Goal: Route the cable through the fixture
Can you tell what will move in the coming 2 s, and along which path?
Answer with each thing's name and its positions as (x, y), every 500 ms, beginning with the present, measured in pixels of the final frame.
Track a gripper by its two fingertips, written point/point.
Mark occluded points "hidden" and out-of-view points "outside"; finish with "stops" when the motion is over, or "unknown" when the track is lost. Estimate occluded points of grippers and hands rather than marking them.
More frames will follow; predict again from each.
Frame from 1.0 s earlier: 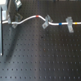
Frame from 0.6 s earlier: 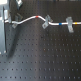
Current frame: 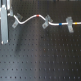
robot gripper: (12, 16)/(12, 15) (13, 15)/(13, 14) (13, 13)/(14, 12) (13, 12)/(13, 11) (13, 13)/(14, 12)

